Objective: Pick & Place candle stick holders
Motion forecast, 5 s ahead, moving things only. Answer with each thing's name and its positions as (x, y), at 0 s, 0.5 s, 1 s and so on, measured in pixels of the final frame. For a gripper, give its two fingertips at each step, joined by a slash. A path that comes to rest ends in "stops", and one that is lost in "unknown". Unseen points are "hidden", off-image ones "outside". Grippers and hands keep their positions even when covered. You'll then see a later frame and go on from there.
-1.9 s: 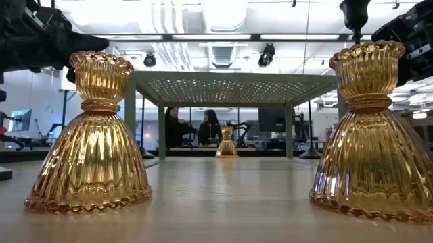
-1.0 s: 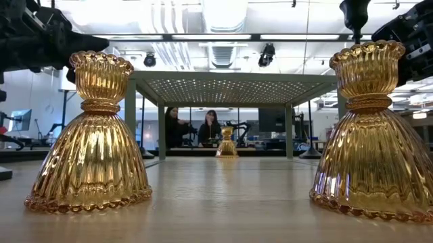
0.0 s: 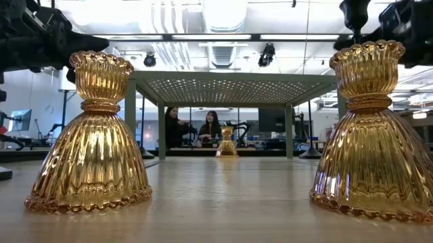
tall black candlestick holder: (310, 117) (310, 117) (310, 117) (310, 117) (310, 117) (306, 99) (300, 70) (294, 42) (287, 33) (278, 32) (273, 35)
robot's left gripper: (108, 48)/(108, 47) (108, 48)/(108, 47) (109, 47)/(109, 47) (109, 57)/(109, 57) (110, 56)/(110, 56) stops
robot's right gripper: (333, 45)/(333, 45) (316, 50)/(316, 50) (315, 85)/(322, 85) (314, 96)/(325, 95) (304, 100)/(313, 100) (298, 99)/(303, 98) (298, 76)/(298, 76) (284, 19)/(284, 19) (278, 4)/(278, 5) (266, 18)/(266, 18) (262, 26)/(262, 26)

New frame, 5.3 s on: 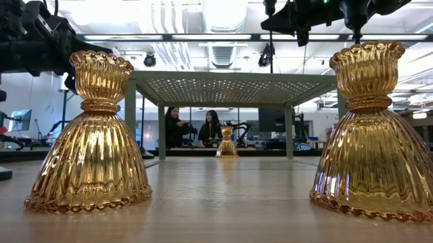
robot's left gripper: (112, 59)/(112, 59) (112, 59)/(112, 59) (112, 59)/(112, 59) (112, 59)/(112, 59) (112, 59)/(112, 59) (112, 59)/(112, 59) (111, 62)/(111, 62) (118, 82)/(118, 79) (120, 86)/(125, 83) (128, 92)/(135, 91) (128, 97)/(137, 97)
robot's right gripper: (261, 27)/(261, 27) (261, 27)/(261, 27) (261, 26)/(261, 28) (260, 24)/(262, 30) (260, 25)/(264, 33) (261, 21)/(265, 32) (288, 20)/(290, 33) (301, 36)/(301, 45) (297, 42)/(298, 50) (300, 42)/(303, 48) (300, 42)/(303, 48)

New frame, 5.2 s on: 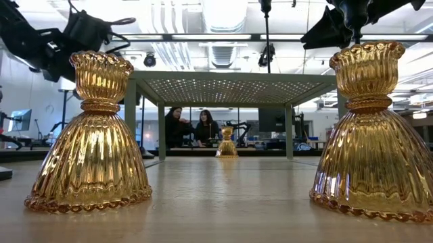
tall black candlestick holder: (143, 117) (143, 117) (143, 117) (147, 101) (154, 58) (181, 29) (208, 30) (225, 37) stops
robot's left gripper: (130, 101)/(139, 101) (135, 101)/(144, 100) (142, 103)/(150, 102) (153, 94)/(153, 94) (161, 49)/(161, 49) (186, 12)/(186, 11) (214, 18)/(214, 17) (231, 32)/(231, 32) (232, 34)/(232, 34) (225, 33)/(225, 28) (182, 21)/(180, 11)

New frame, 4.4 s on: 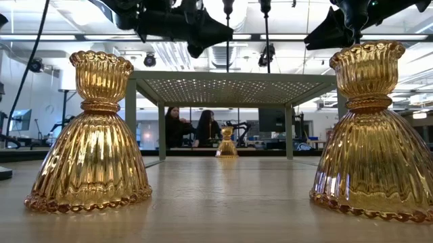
tall black candlestick holder: (228, 37) (228, 37) (228, 37) (228, 37) (228, 37) (228, 37) (228, 37) (224, 37) (204, 35) (188, 36) (178, 36)
robot's left gripper: (229, 36)/(230, 31) (193, 28)/(192, 19) outside outside (164, 5)/outside (198, 35)/(202, 30) (223, 34)/(228, 29) (229, 36)/(232, 33) (211, 32)/(211, 31) (193, 27)/(193, 27) (182, 29)/(182, 28)
robot's right gripper: (304, 43)/(306, 49) (305, 45)/(307, 51) (308, 50)/(310, 56) (327, 49)/(329, 56) (325, 38)/(325, 46) (321, 34)/(322, 41) (321, 35)/(322, 42) (321, 36)/(322, 43) (322, 38)/(322, 46) stops

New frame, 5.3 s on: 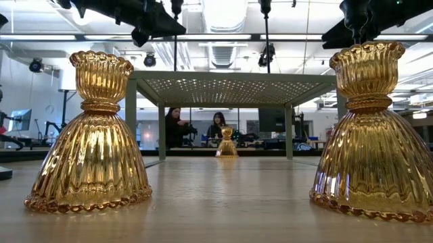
robot's left gripper: (183, 33)/(183, 32) (181, 35)/(183, 32) (181, 36)/(184, 30) (169, 35)/(173, 27) (159, 23)/(161, 15) (153, 16)/(155, 7) (153, 20)/(154, 11) stops
robot's right gripper: (321, 40)/(322, 48) (321, 41)/(322, 48) (320, 38)/(321, 46) (301, 30)/(301, 38) (284, 23)/(283, 32) (271, 19)/(272, 28) (259, 24)/(260, 31) (267, 28)/(267, 28) (268, 28)/(268, 28) (269, 28)/(269, 28) (271, 29)/(271, 29)

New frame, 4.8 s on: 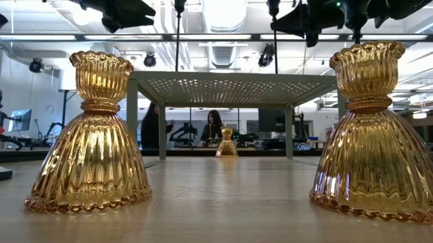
robot's left gripper: (152, 22)/(154, 13) (152, 22)/(154, 14) (152, 22)/(154, 14) (151, 24)/(153, 16) (133, 34)/(133, 22) (110, 46)/(107, 30) (104, 54)/(101, 36) (107, 67)/(105, 51) (109, 67)/(108, 53) (110, 67)/(111, 55) (111, 67)/(113, 56)
robot's right gripper: (271, 29)/(271, 29) (271, 29)/(272, 31) (271, 25)/(273, 31) (289, 29)/(293, 38) (330, 25)/(325, 40) (360, 2)/(348, 24) (388, 5)/(372, 28) (401, 25)/(385, 47) outside outside outside

